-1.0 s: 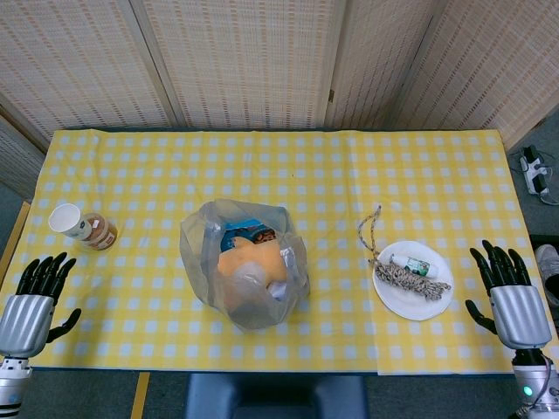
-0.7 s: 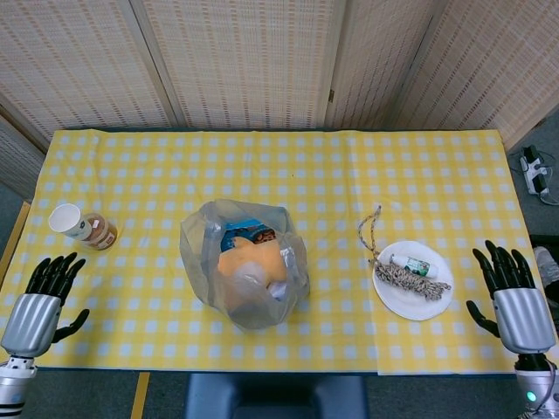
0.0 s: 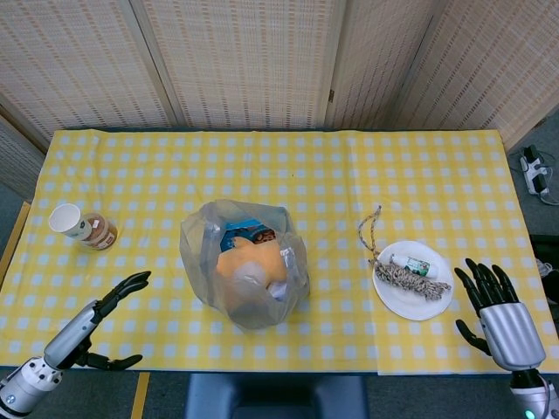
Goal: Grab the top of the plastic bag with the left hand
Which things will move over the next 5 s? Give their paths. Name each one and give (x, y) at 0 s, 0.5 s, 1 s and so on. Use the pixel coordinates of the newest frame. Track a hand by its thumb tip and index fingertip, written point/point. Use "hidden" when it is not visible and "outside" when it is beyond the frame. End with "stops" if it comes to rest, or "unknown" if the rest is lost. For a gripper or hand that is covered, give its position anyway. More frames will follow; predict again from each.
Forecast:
translucent plastic bag with items: (245, 264) (245, 264) (245, 264) (246, 264) (247, 264) (249, 264) (254, 268) (255, 269) stops
left robot hand: (141, 357)/(148, 273) (158, 338)/(171, 252) (166, 326)/(187, 240) (175, 324)/(201, 237) (191, 326)/(221, 244) (204, 326)/(242, 249) (227, 340)/(275, 276) (254, 346)/(304, 288) (277, 347)/(329, 287) (296, 339)/(348, 277) (305, 333)/(344, 282)
right robot hand: (458, 321)/(456, 270) (461, 322)/(458, 271) (475, 325)/(475, 272) (475, 322)/(476, 270) (477, 320)/(479, 268) (481, 320)/(485, 267) (480, 320)/(483, 267) (480, 320)/(484, 267) (480, 321)/(484, 267) (484, 320)/(490, 267) (487, 320)/(493, 266)

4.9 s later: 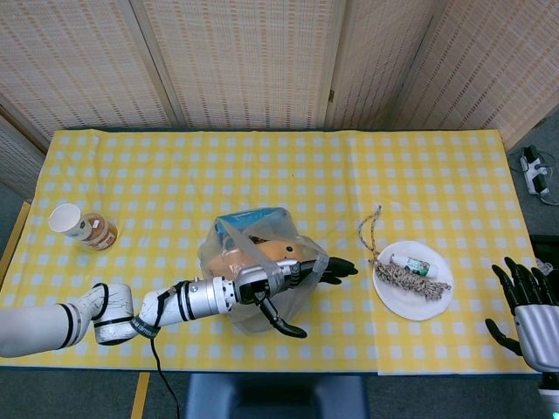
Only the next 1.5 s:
left robot hand: (305, 335)/(356, 271) (305, 326)/(310, 312) (290, 286)/(279, 287) (281, 262)/(260, 271)

